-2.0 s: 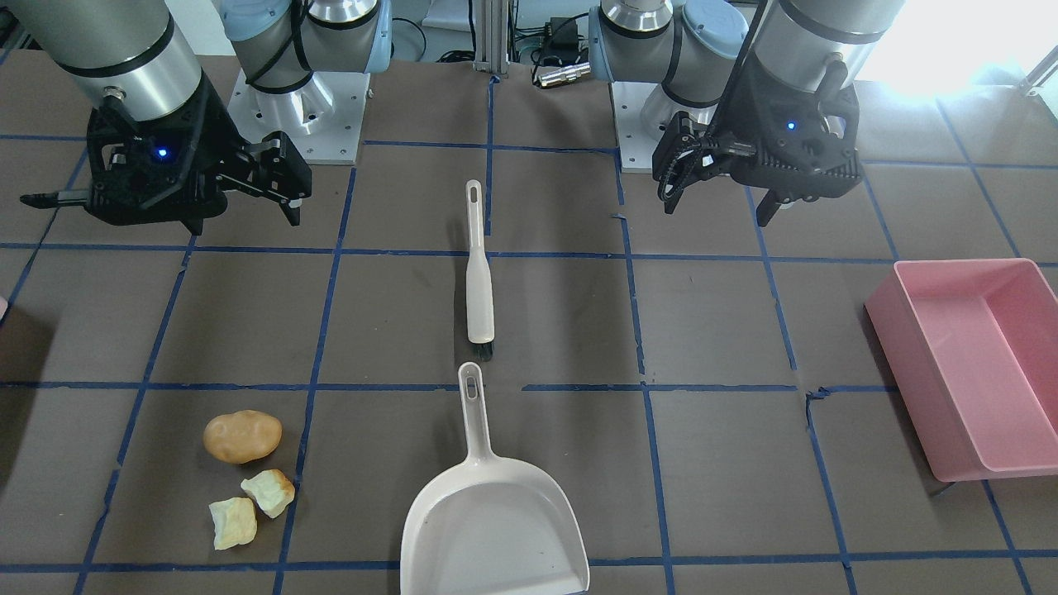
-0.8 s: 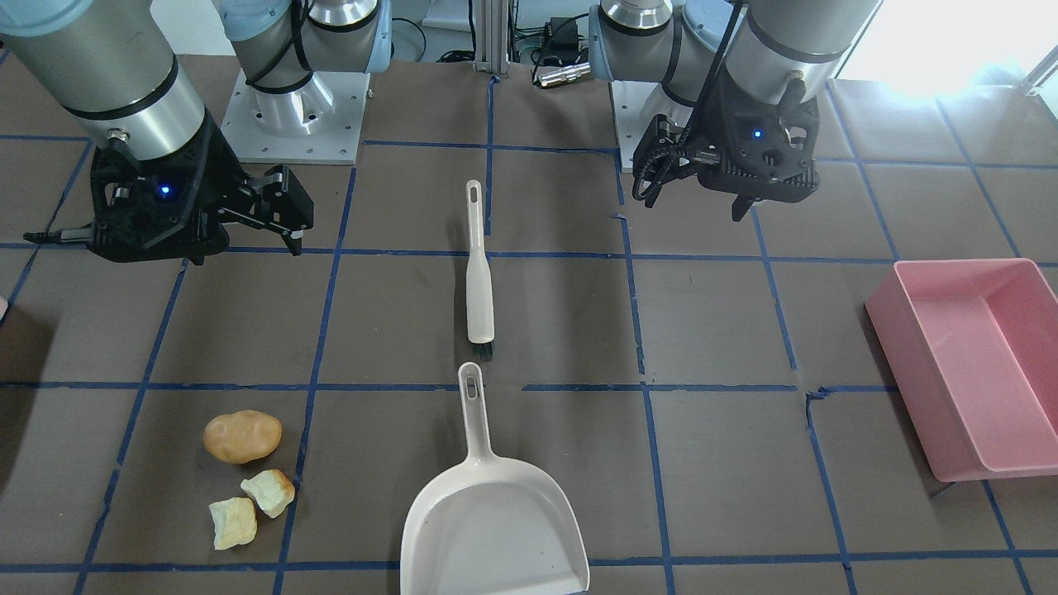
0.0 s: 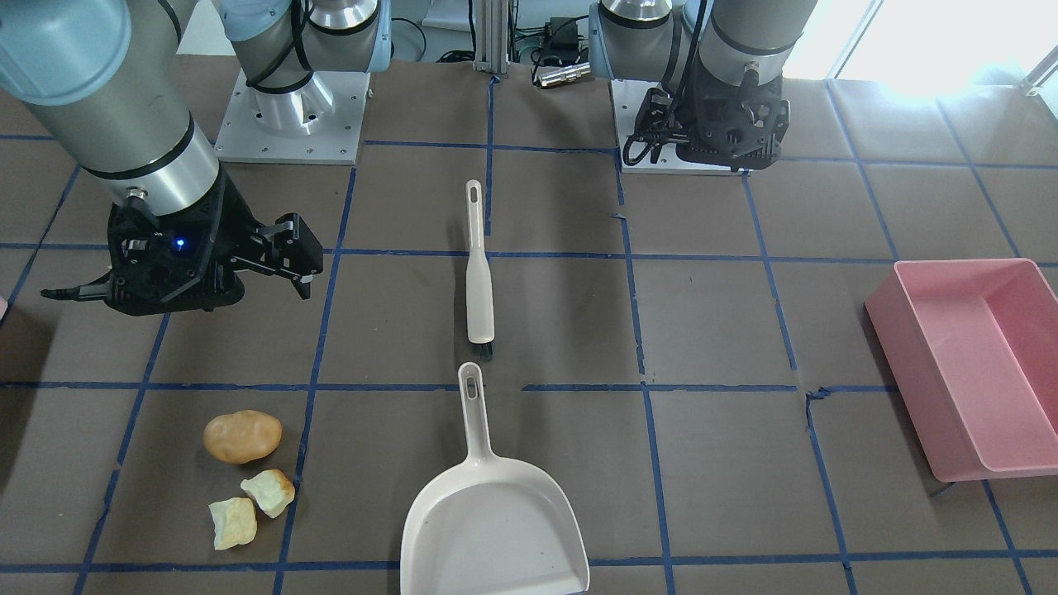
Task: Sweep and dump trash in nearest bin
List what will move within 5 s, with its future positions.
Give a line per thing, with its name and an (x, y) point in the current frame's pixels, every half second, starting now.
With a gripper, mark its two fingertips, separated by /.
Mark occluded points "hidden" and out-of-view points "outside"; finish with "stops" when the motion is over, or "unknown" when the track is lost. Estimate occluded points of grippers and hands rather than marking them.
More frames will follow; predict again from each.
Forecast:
robot's left gripper: (725, 168)/(653, 160) (646, 119)/(580, 106) (557, 149)/(496, 157) (512, 159)/(452, 164) (504, 199)/(450, 192) (498, 218)/(445, 214) (496, 220)/(447, 216) (498, 219)/(451, 216) (492, 220)/(461, 218) (485, 220)/(469, 220) (496, 209)/(480, 208)

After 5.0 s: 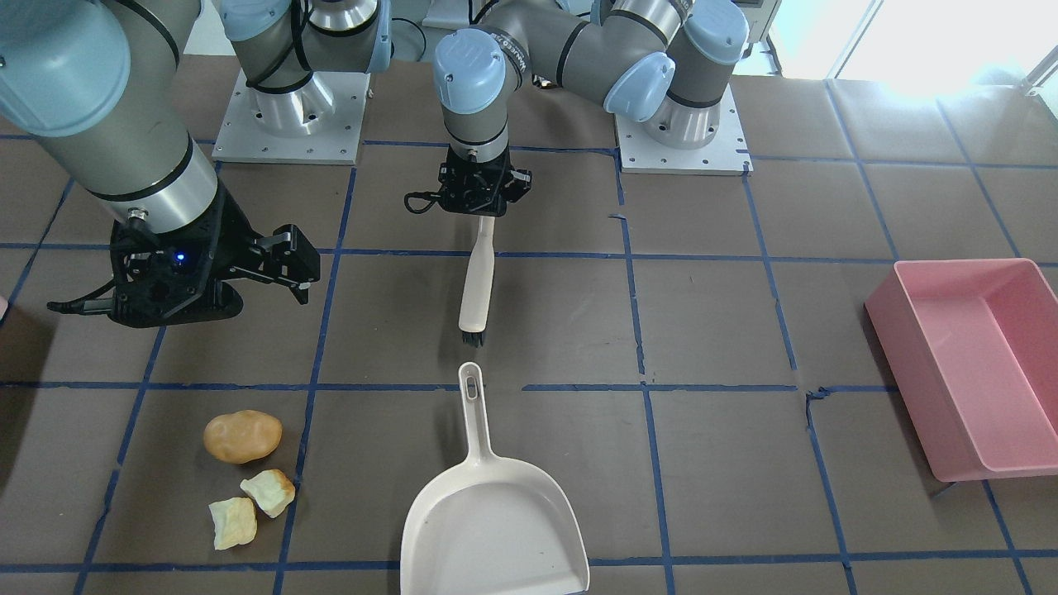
white hand brush with black bristles: (478, 273) (526, 263) (574, 254) (624, 251) (672, 253) (686, 249) (699, 246) (702, 245) (698, 245) stops
robot's left gripper: (497, 208)/(482, 207) (526, 187)/(509, 186) (568, 167)/(548, 167) (633, 158)/(612, 155) (681, 160)/(659, 157) (700, 162)/(678, 160) (702, 152)/(680, 150) (702, 150)/(679, 149) (699, 151)/(677, 150) (689, 151)/(667, 149) (688, 151)/(666, 148)
robot's right gripper: (302, 298)/(215, 307) (306, 297)/(220, 307) (318, 295)/(234, 306) (372, 315)/(293, 330) (449, 349)/(378, 366) (499, 371)/(433, 384) (505, 383)/(441, 396) (503, 395)/(442, 406) (501, 403)/(447, 414) (496, 403)/(452, 411) (481, 409)/(457, 413)

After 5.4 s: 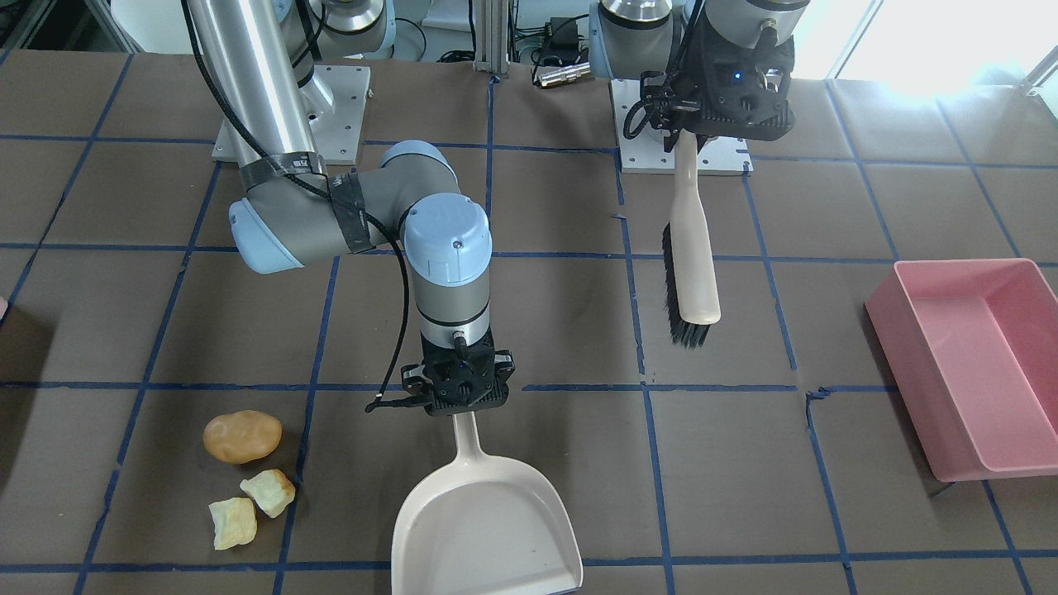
white hand brush with black bristles: (689, 243) (689, 242) (688, 242) (678, 244) (634, 260) (589, 275) (541, 291) (471, 316) (402, 341) (336, 364) (315, 369)
white plastic dustpan: (483, 517) (410, 513) (338, 509) (267, 500) (199, 471) (131, 442) (75, 418) (93, 429) (111, 440) (128, 450) (132, 449)
robot's left gripper: (689, 150)/(667, 148) (690, 149)/(668, 147) (690, 148)/(669, 146) (689, 148)/(667, 146) (684, 150)/(662, 148) (651, 162)/(629, 162) (539, 200)/(519, 200) (420, 243)/(400, 246) (325, 276)/(305, 283) (288, 287)/(271, 297) (264, 293)/(246, 302)
robot's right gripper: (473, 407)/(451, 411) (449, 397)/(426, 402) (356, 396)/(331, 404) (194, 385)/(165, 400) (25, 356)/outside outside outside outside outside outside outside

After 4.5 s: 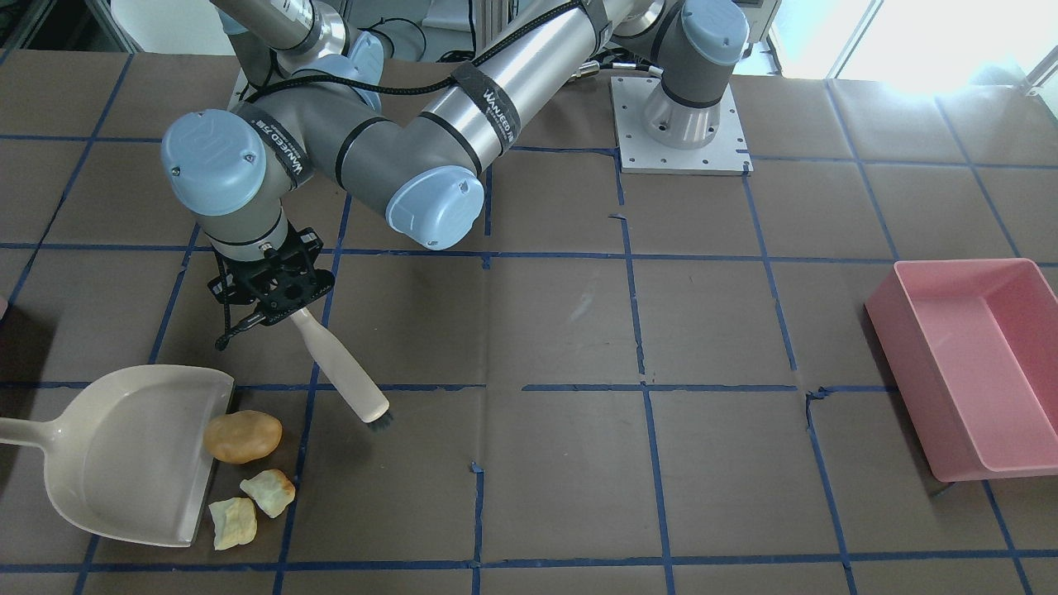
white hand brush with black bristles: (337, 364) (317, 369) (297, 374) (290, 380) (278, 384) (255, 382) (230, 379) (269, 378) (311, 390) (319, 461) (286, 465)
brown potato: (243, 436) (243, 436) (243, 436) (243, 436) (237, 440) (212, 463) (181, 489) (181, 490) (186, 488) (188, 489) (171, 490)
bread chunk with orange crust: (269, 491) (269, 491) (269, 491) (269, 491) (269, 491) (269, 491) (269, 491) (269, 491) (269, 491) (269, 491) (241, 489)
pale yellow bread chunk: (233, 522) (233, 522) (233, 522) (233, 522) (233, 522) (232, 523) (232, 524) (231, 524) (231, 524) (231, 525) (211, 524)
robot's left gripper: (291, 286)/(273, 296) (264, 293)/(246, 302) (264, 296)/(247, 304) (265, 298)/(247, 305) (266, 300)/(248, 304) (268, 300)/(249, 300) (281, 307)/(264, 303) (278, 284)/(259, 282) (328, 297)/(309, 299) (306, 372)/(287, 378) (291, 374)/(271, 377)
robot's right gripper: outside outside outside outside outside outside outside (1, 425)/outside (6, 427)/outside stops

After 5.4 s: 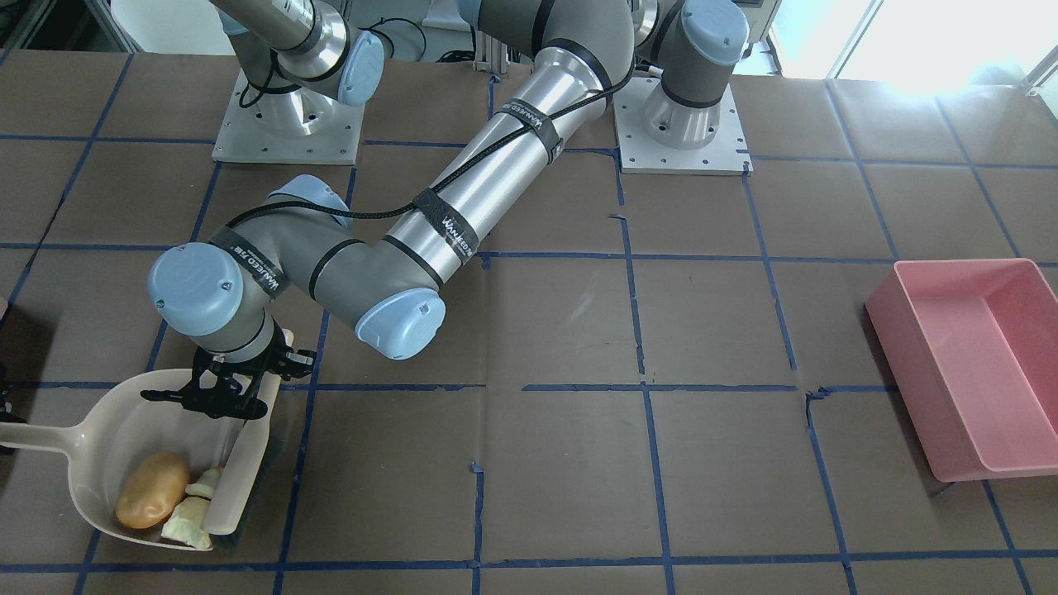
white hand brush with black bristles: (246, 453) (229, 445) (227, 437) (260, 427) (293, 418) (365, 380) (445, 334) (498, 303) (488, 306) (482, 307) (478, 307)
white plastic dustpan: (144, 455) (144, 455) (144, 455) (144, 455) (144, 456) (100, 426) (46, 389) (8, 364) hidden hidden hidden
brown potato: (152, 491) (134, 460) (124, 440) (128, 440) (133, 440) (91, 425) (37, 406) (0, 393) hidden hidden hidden
bread chunk with orange crust: (208, 486) (186, 469) (172, 458) (178, 460) (184, 462) hidden hidden hidden hidden hidden hidden
pale yellow bread chunk: (188, 522) (159, 502) (140, 488) (144, 488) (148, 489) hidden hidden hidden hidden hidden hidden
robot's left gripper: (288, 373)/(269, 371) (287, 372)/(271, 365) (302, 375)/(289, 365) (299, 350)/(285, 342) (327, 343)/(309, 338) (437, 259)/(419, 258) (500, 221)/(484, 220) (513, 228)/(497, 227) (503, 232)/(487, 232) (491, 239)/(475, 238) (492, 239)/(474, 239)
robot's right gripper: (11, 427)/outside (11, 427)/outside (11, 427)/outside (13, 427)/(2, 452) (11, 428)/outside outside outside outside outside outside outside

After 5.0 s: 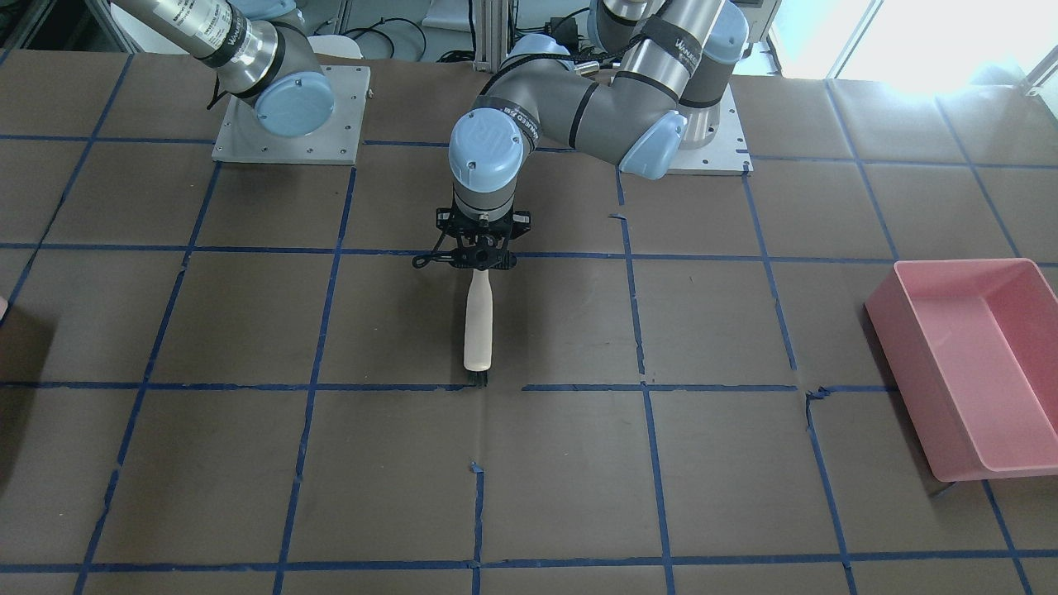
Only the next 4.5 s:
white plastic dustpan: hidden hidden hidden hidden hidden hidden hidden (71, 417) (196, 456) (321, 494)
robot's left gripper: (493, 239)/(474, 239) (507, 241)/(459, 240) (501, 249)/(444, 243) (547, 262)/(484, 246) (650, 245)/(579, 225) (682, 219)/(605, 201) (693, 207)/(614, 190) (695, 201)/(615, 188) (712, 195)/(629, 193) (722, 196)/(639, 195)
robot's right gripper: outside outside outside outside outside outside outside outside (126, 333)/(96, 350) (279, 376)/(252, 387)

